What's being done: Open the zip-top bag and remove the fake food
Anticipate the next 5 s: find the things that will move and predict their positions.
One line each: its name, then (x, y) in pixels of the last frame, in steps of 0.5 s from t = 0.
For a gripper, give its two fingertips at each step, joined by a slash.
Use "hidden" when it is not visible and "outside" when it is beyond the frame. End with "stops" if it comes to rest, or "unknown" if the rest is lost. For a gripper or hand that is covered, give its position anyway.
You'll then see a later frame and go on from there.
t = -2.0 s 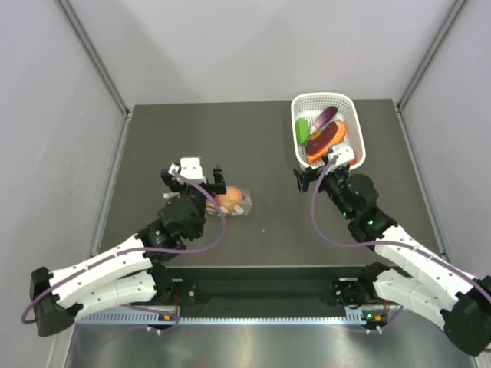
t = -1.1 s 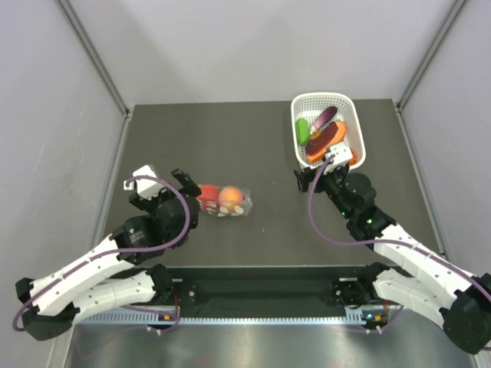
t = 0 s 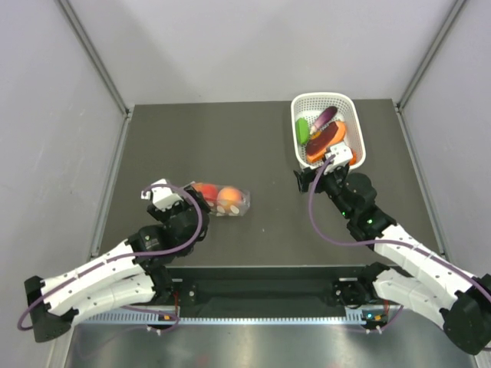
clear zip-top bag of fake food: (219, 199) (220, 198) (228, 196) (262, 168) (254, 187) (258, 203) (259, 200) (259, 199) (255, 194) (252, 178) (251, 208)
robot's left gripper: (175, 204)/(198, 192) (179, 194)/(192, 187) (207, 179)/(207, 179) (259, 146)/(259, 146) (265, 168)/(265, 168) (259, 191)/(260, 202) (273, 176)/(278, 192) (270, 173)/(278, 184) (268, 172)/(268, 172) (262, 160)/(262, 160) (254, 194)/(254, 194)
robot's right gripper: (295, 169)/(321, 158) (295, 169)/(321, 158) (294, 169)/(321, 158) (295, 169)/(321, 158) (297, 170)/(323, 156) (294, 174)/(319, 159) (295, 179)/(319, 162) (298, 178)/(323, 161) (291, 177)/(314, 157) (279, 176)/(297, 150) (278, 184)/(286, 165)

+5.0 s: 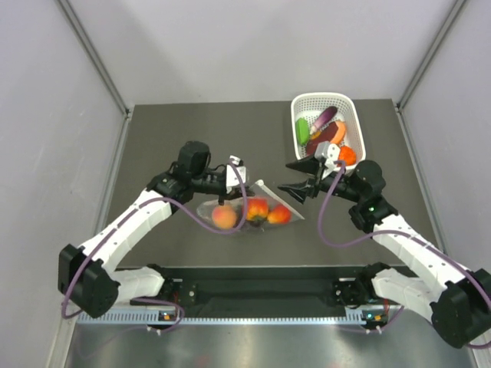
robot's left gripper: (254, 194)/(254, 194) (256, 188)/(256, 188) (260, 189)/(260, 189) (262, 192)/(262, 192) (263, 190)/(263, 190) stops
robot's right gripper: (278, 184)/(286, 165) (273, 188)/(277, 170) (271, 186)/(273, 172) (267, 184)/(268, 174) (266, 182)/(266, 180) stops

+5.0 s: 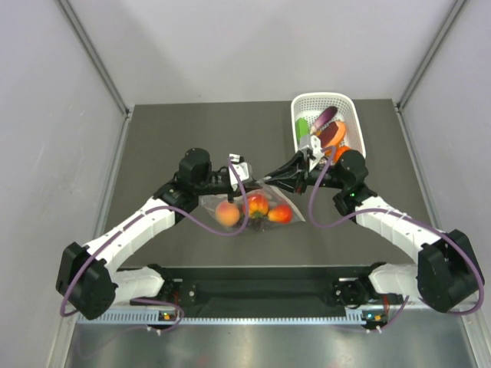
robot's left gripper: (263, 186)/(263, 186) (262, 186)/(262, 186) (261, 179)/(261, 179) (261, 176)/(261, 176) (260, 172)/(260, 172) (261, 168)/(261, 168) (261, 171)/(261, 172) (260, 175)/(263, 184) (265, 163)/(267, 174) (264, 169)/(266, 180) (268, 176)/(268, 178)
robot's right gripper: (264, 180)/(264, 177) (264, 181)/(265, 179) (266, 180)/(266, 178) (265, 179)/(265, 177) (264, 175)/(264, 174) (261, 174)/(262, 173) (264, 169)/(265, 168) (267, 173)/(268, 172) (267, 177)/(268, 176) stops

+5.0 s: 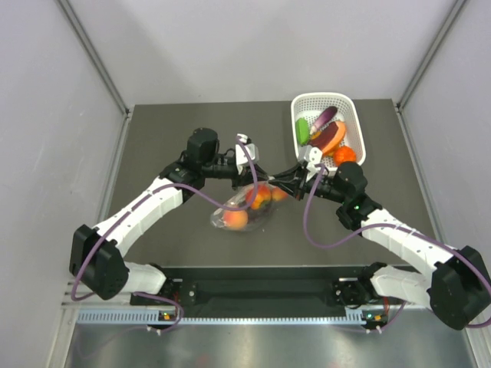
clear zip-top bag of fake food: (249, 205) (249, 205) (249, 205) (249, 205) (247, 205) (246, 204) (246, 198) (243, 185) (242, 178) (239, 173) (239, 171)
robot's left gripper: (268, 176)/(268, 178) (269, 180)/(269, 180) (268, 179)/(268, 179) (266, 178)/(266, 178) (263, 175)/(263, 175) (260, 174)/(260, 174) (253, 165)/(253, 165) (245, 151)/(245, 151) (242, 145)/(242, 145) (238, 139)/(238, 139) (235, 135)/(235, 135)
robot's right gripper: (269, 179)/(269, 178) (269, 177)/(270, 176) (269, 177)/(269, 176) (268, 176)/(268, 175) (266, 181)/(267, 179) (267, 182)/(267, 181) (271, 180)/(271, 179) (275, 182)/(275, 181) (277, 191)/(277, 190) (278, 200)/(279, 198) (277, 207)/(277, 206)

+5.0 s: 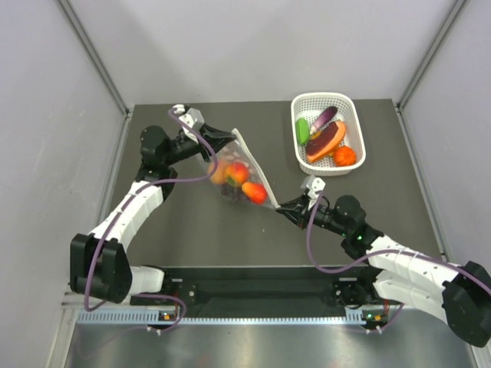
clear zip-top bag of fake food: (239, 171) (237, 174) (238, 194) (240, 198) (242, 199) (245, 195) (249, 192) stops
robot's left gripper: (234, 135)/(234, 135) (235, 143)/(235, 143) (243, 167)/(243, 167) (248, 174)/(248, 174) (254, 175)/(254, 175) (263, 158)/(264, 165) (255, 135)/(267, 149) (246, 160)/(267, 174) (257, 177)/(278, 190) (264, 178)/(264, 178) (259, 169)/(259, 169)
robot's right gripper: (276, 207)/(277, 206) (272, 216)/(283, 198) (269, 194)/(282, 175) (268, 195)/(279, 178) (265, 193)/(270, 185) (261, 189)/(261, 189) (268, 177)/(268, 177) (272, 168)/(272, 168) (272, 168)/(272, 168) (273, 170)/(273, 170) (276, 166)/(276, 166)

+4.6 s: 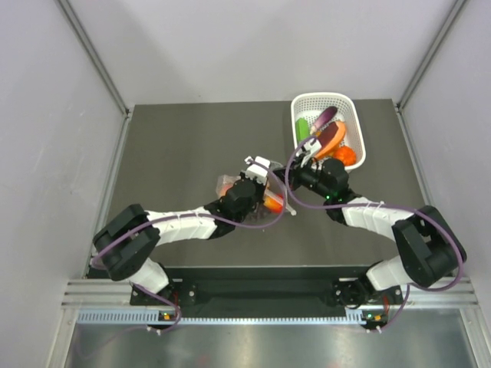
clear zip-top bag of fake food: (254, 192) (251, 192) (250, 194) (253, 200) (252, 199) (253, 198) (254, 198) (256, 197) (261, 194) (262, 195) (263, 199)
robot's left gripper: (263, 177)/(263, 177) (260, 167)/(260, 167) (260, 175)/(263, 178) (254, 175)/(272, 192) (253, 173)/(279, 189) (254, 199)/(281, 209) (259, 191)/(283, 197) (271, 192)/(271, 192) (267, 183)/(267, 183) (261, 188)/(261, 188) (268, 197)/(268, 197)
robot's right gripper: (274, 170)/(274, 170) (276, 167)/(276, 167) (278, 186)/(278, 186) (283, 187)/(283, 187) (283, 185)/(283, 185) (281, 184)/(281, 184) (281, 187)/(281, 186) (285, 192)/(285, 192) (292, 196)/(292, 196) (296, 197)/(296, 197) (294, 196)/(309, 193)

